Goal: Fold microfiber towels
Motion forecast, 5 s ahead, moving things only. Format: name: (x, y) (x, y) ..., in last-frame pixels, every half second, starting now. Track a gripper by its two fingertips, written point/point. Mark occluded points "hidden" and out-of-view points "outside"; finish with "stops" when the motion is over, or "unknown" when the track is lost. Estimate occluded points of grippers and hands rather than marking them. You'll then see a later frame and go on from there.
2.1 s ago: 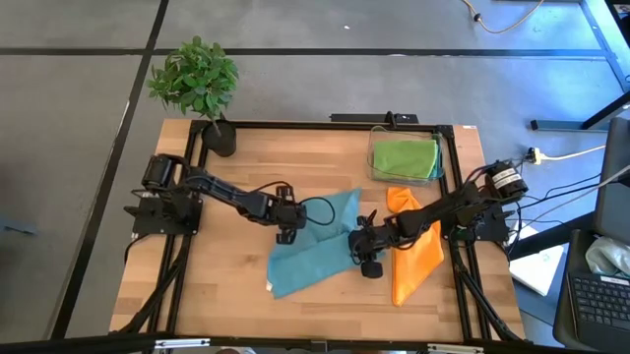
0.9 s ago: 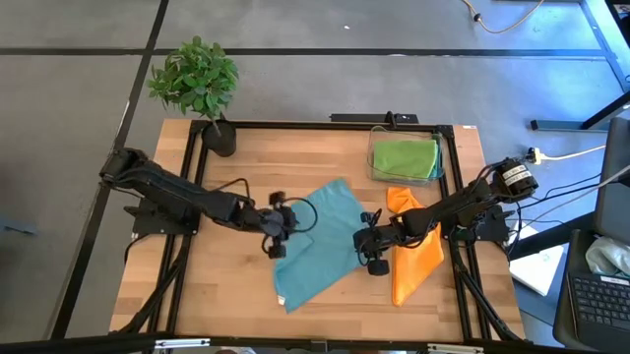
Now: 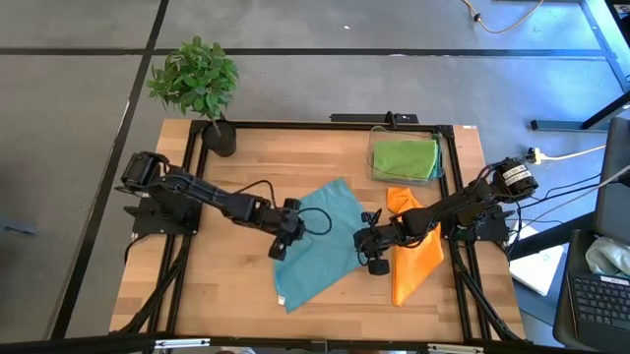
blue microfiber towel: (317, 243) (317, 243) (301, 235) (296, 241) (296, 241) (303, 232) (308, 225) (308, 225) (306, 224) stops
robot's left gripper: (303, 232)/(302, 238) (295, 216)/(294, 221) (262, 221)/(263, 225) (261, 239)/(263, 243) (275, 234)/(275, 238) (278, 226)/(277, 230) (301, 238)/(299, 242) (310, 235)/(304, 242) (309, 238)/(301, 244) (303, 232)/(296, 238) (303, 233)/(295, 239)
robot's right gripper: (357, 252)/(356, 246) (359, 240)/(359, 234) (359, 240)/(359, 234) (328, 244)/(328, 238) (330, 243)/(331, 237) (340, 219)/(340, 213) (352, 228)/(352, 222) (356, 237)/(356, 231) stops

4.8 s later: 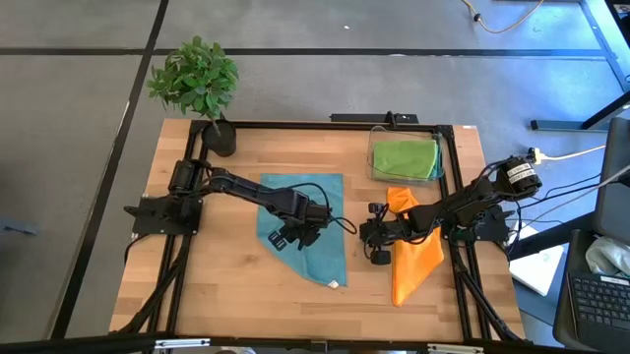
robot's left gripper: (303, 231)/(296, 237) (301, 235)/(295, 240) (297, 228)/(290, 234) (293, 229)/(291, 231) (284, 227)/(283, 227) (283, 221)/(283, 221) (277, 222)/(277, 222) (275, 226)/(275, 226) (271, 238)/(271, 238) (265, 251)/(265, 251) (259, 260)/(259, 260)
robot's right gripper: (361, 238)/(360, 233) (361, 239)/(360, 233) (361, 239)/(360, 233) (361, 239)/(360, 233) (355, 248)/(354, 242) (343, 258)/(341, 252) (341, 270)/(337, 254) (329, 285)/(327, 268) (323, 286)/(324, 268) (331, 282)/(332, 269) (334, 278)/(334, 272)

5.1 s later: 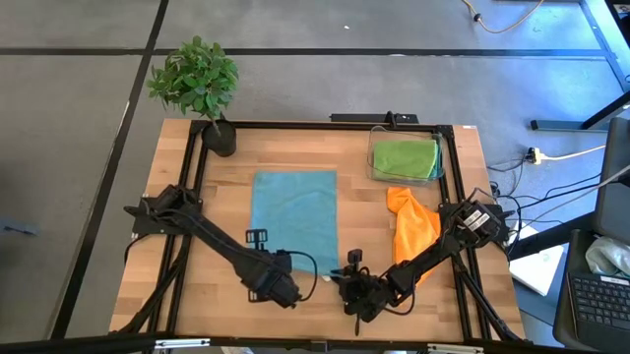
blue microfiber towel: (294, 224) (294, 224) (293, 215) (292, 206) (293, 203) (293, 201) (293, 201) (293, 201) (293, 201) (293, 201) (293, 206)
robot's left gripper: (259, 261)/(259, 261) (262, 257)/(262, 257) (256, 234)/(256, 234) (256, 208)/(256, 208) (257, 202)/(257, 202) (261, 191)/(261, 192) (259, 184)/(260, 186) (257, 184)/(259, 188) (254, 187)/(256, 191) (257, 208)/(258, 211) (258, 234)/(258, 238)
robot's right gripper: (335, 278)/(335, 273) (339, 269)/(339, 268) (335, 224)/(335, 223) (328, 199)/(328, 199) (327, 185)/(327, 184) (327, 184)/(327, 183) (326, 185)/(326, 184) (327, 182)/(328, 175) (331, 177)/(333, 168) (332, 194)/(333, 187) (332, 242)/(331, 235)

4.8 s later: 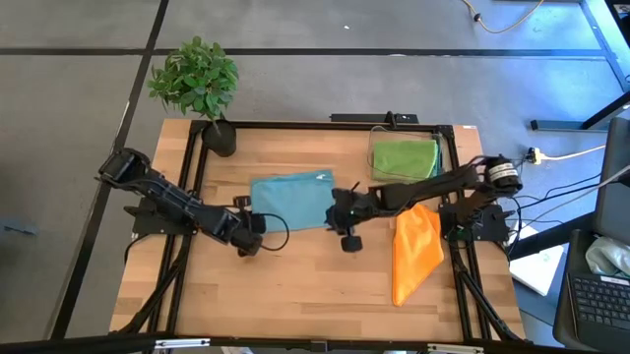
blue microfiber towel: (293, 201) (292, 212) (292, 213) (295, 220) (303, 232) (307, 237) stops
robot's left gripper: (258, 221)/(258, 225) (271, 250)/(271, 254) (265, 236)/(265, 239) (258, 239)/(258, 239) (288, 273)/(288, 273) (292, 275)/(292, 275) (273, 269)/(273, 269) (266, 277)/(266, 277) (264, 278)/(264, 279) (270, 274)/(269, 276) (272, 261)/(268, 269)
robot's right gripper: (326, 231)/(325, 224) (333, 247)/(332, 240) (325, 276)/(323, 269) (323, 281)/(322, 274) (323, 284)/(321, 277) (328, 295)/(323, 288) (317, 293)/(309, 279) (310, 291)/(306, 285) (314, 292)/(309, 285) (319, 291)/(313, 282) (318, 290)/(317, 288)

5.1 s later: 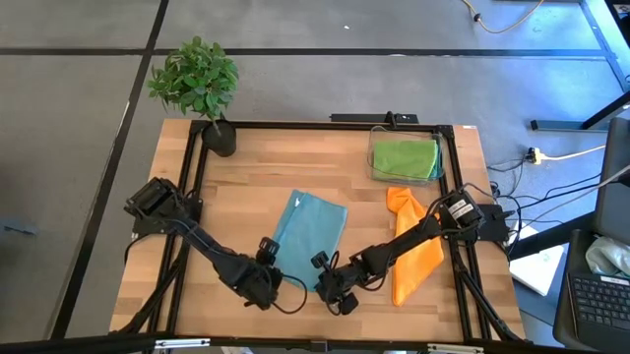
blue microfiber towel: (307, 240) (304, 240) (302, 241) (300, 241) (291, 245) (283, 249) stops
robot's left gripper: (273, 261)/(269, 269) (269, 271)/(268, 273) (265, 269)/(265, 270) (264, 268)/(264, 268) (254, 268)/(254, 268) (245, 281)/(245, 281) (248, 283)/(248, 288) (249, 286)/(249, 291) (244, 290)/(244, 295) (253, 294)/(252, 300) (255, 289)/(253, 296)
robot's right gripper: (318, 289)/(317, 288) (318, 289)/(318, 288) (318, 289)/(317, 288) (318, 292)/(313, 285) (317, 291)/(311, 281) (310, 294)/(304, 284) (304, 300)/(298, 290) (299, 307)/(294, 298) (300, 303)/(299, 302) stops

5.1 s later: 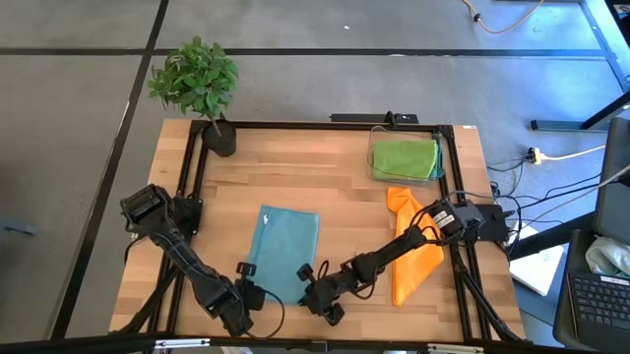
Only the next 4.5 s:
robot's left gripper: (255, 290)/(254, 295) (255, 292)/(255, 292) (257, 300)/(257, 300) (259, 309)/(259, 309) (254, 262)/(254, 262) (254, 251)/(254, 251) (253, 247)/(253, 247) (252, 245)/(252, 245) (253, 238)/(253, 243) (256, 245)/(257, 251)
robot's right gripper: (300, 301)/(300, 301) (297, 293)/(297, 293) (302, 294)/(302, 293) (313, 292)/(312, 292) (305, 252)/(304, 252) (301, 241)/(301, 240) (300, 238)/(300, 237) (296, 231)/(296, 230) (297, 231)/(295, 224) (296, 222)/(295, 209)

